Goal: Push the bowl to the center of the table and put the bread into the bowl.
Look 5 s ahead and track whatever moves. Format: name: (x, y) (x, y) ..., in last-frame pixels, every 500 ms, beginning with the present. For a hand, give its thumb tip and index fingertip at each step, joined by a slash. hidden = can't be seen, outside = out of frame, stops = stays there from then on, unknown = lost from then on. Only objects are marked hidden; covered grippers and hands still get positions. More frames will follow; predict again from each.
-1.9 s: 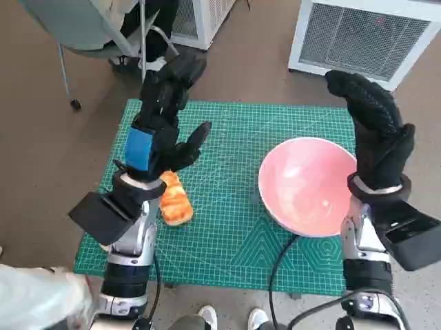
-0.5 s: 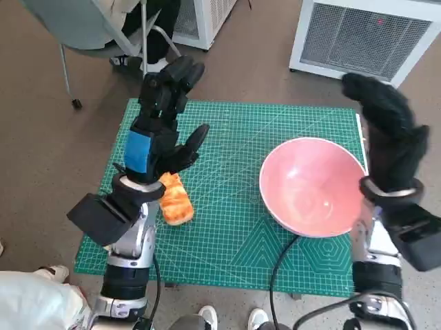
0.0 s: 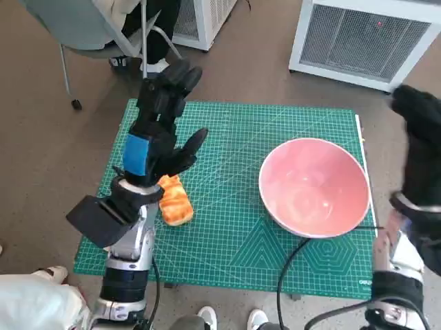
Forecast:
pink bowl: (313, 187) (313, 187) (309, 184) (305, 181) (296, 173) (278, 167) (264, 163) stops
hand on the left: (206, 129)/(201, 69) (202, 132)/(193, 72) (198, 134)/(190, 74) (195, 136)/(187, 77) (192, 138)/(184, 80) (184, 138)/(175, 80) (177, 138)/(168, 80) (170, 148)/(161, 92) (161, 173)/(170, 121) (156, 190)/(183, 144) (154, 198)/(190, 160)
hand on the right: (440, 143)/(396, 91) (440, 186)/(429, 131) (419, 173)/(397, 136) (396, 161)/(366, 142) (376, 146)/(338, 139) (355, 131)/(320, 128) (339, 121)/(306, 121) (351, 113)/(317, 112) (378, 100)/(331, 85) (395, 102)/(333, 73) (403, 114)/(331, 78)

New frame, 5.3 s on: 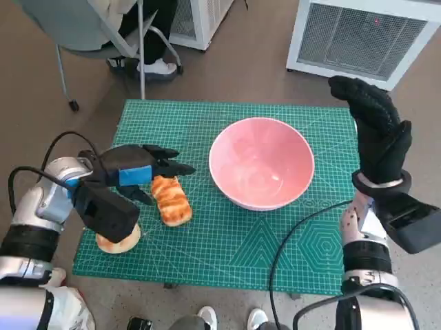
long ridged bread loaf: (172, 199) (172, 199) (171, 200) (170, 205) (193, 172) (216, 140) (236, 118) (244, 135) (252, 153) (257, 169) (251, 178)
hand on the left: (153, 203)/(195, 170) (154, 207)/(195, 181) (154, 210)/(194, 191) (153, 212)/(188, 198) (178, 182)/(212, 164) (203, 152)/(236, 130) (222, 129)/(255, 101) (218, 133)/(258, 96) (215, 138)/(261, 91) (201, 144)/(251, 88) (146, 176)/(191, 118)
hand on the right: (408, 122)/(330, 80) (409, 122)/(332, 81) (408, 123)/(333, 81) (404, 123)/(331, 83) (406, 125)/(333, 85) (407, 126)/(334, 86) (408, 128)/(335, 88) (410, 131)/(337, 89) (412, 134)/(338, 90) (413, 137)/(339, 91) (409, 137)/(336, 92)

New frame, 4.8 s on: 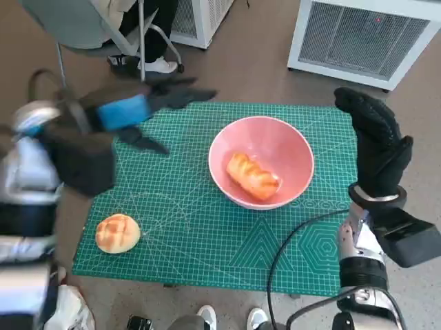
round bread bun: (118, 233) (118, 233) (118, 233) (119, 233) (119, 233) (120, 234) (120, 238) (121, 243) stops
hand on the left: (168, 153)/(216, 93) (114, 211)/(154, 155) (115, 242)/(155, 186) (113, 243)/(152, 197) (111, 245)/(148, 207) (114, 238)/(149, 210) (138, 198)/(167, 179) (162, 158)/(185, 148) (172, 139)/(192, 135) (141, 176)/(173, 148) (108, 230)/(151, 164)
hand on the right: (410, 137)/(336, 91) (409, 136)/(335, 93) (400, 132)/(326, 92) (400, 131)/(324, 92) (399, 129)/(323, 92) (398, 127)/(322, 92) (398, 125)/(321, 89) (398, 122)/(321, 87) (397, 126)/(320, 89) (404, 131)/(326, 92) (411, 129)/(332, 90)

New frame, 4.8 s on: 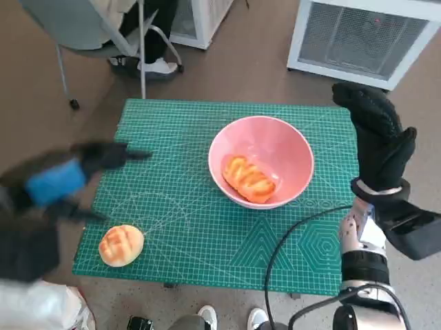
round bread bun: (121, 245) (121, 245) (121, 245) (121, 245) (121, 245) (123, 243) (130, 242) (171, 188) (211, 133) (240, 109) (262, 139)
hand on the left: (108, 219)/(152, 155) (109, 248)/(150, 178) (110, 271)/(149, 198) (110, 266)/(148, 203) (111, 261)/(148, 210) (116, 257)/(146, 221) (123, 259)/(153, 228) (164, 207)/(195, 175) (206, 154)/(236, 121) (236, 130)/(267, 97) (247, 143)/(279, 102)
hand on the right: (413, 128)/(333, 87) (407, 131)/(329, 93) (401, 133)/(326, 98) (401, 132)/(326, 97) (401, 131)/(326, 97) (401, 129)/(325, 96) (401, 127)/(326, 93) (402, 125)/(326, 91) (403, 123)/(325, 88) (405, 124)/(328, 87) (411, 127)/(333, 87)

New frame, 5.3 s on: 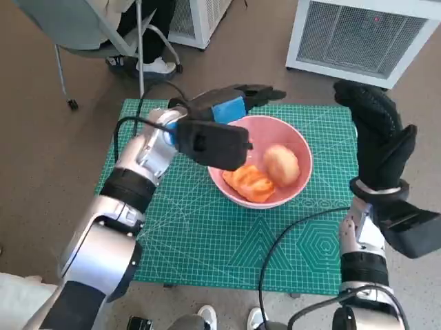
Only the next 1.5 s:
round bread bun: (281, 165) (278, 175) (263, 149) (264, 160)
hand on the left: (253, 146)/(285, 94) (252, 138)/(276, 67) (237, 113)/(230, 45) (229, 109)/(228, 38)
hand on the right: (414, 126)/(336, 85) (421, 124)/(340, 78) (425, 111)/(340, 60) (423, 98)/(337, 47)

